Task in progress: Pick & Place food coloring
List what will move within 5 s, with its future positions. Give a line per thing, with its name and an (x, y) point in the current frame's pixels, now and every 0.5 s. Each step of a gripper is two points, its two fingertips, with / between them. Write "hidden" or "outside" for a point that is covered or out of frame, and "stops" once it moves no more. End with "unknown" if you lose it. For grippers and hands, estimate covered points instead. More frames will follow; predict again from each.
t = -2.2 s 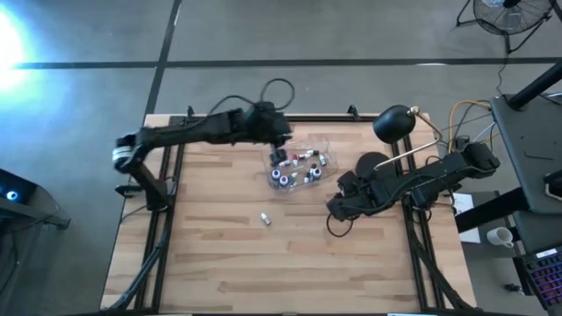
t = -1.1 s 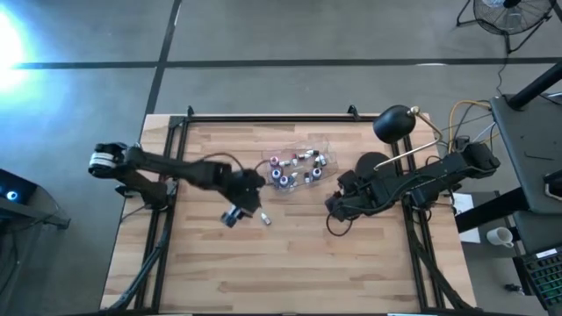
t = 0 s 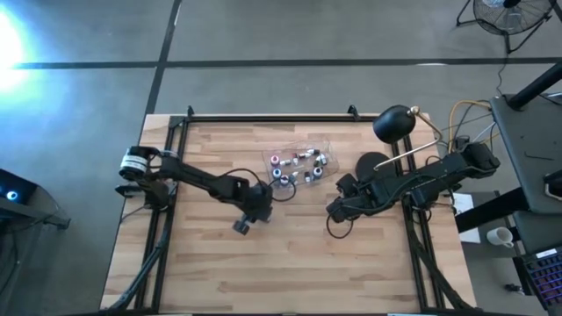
small white-capped food coloring bottle: (265, 219) hidden hidden hidden hidden (289, 174) stops
robot's left gripper: (266, 215)/(264, 218) (275, 172)/(275, 174) (292, 133)/(296, 141) (258, 136)/(263, 146) (237, 169)/(237, 179) (229, 181)/(226, 191) (231, 193)/(229, 201) (228, 203)/(227, 211) (222, 174)/(222, 181) stops
robot's right gripper: (337, 199)/(345, 193) (337, 198)/(346, 192) (337, 197)/(345, 191) (328, 195)/(336, 188) (350, 193)/(351, 185) (356, 197)/(354, 188) (351, 205)/(350, 197) (353, 204)/(351, 196) (356, 189)/(354, 182) stops

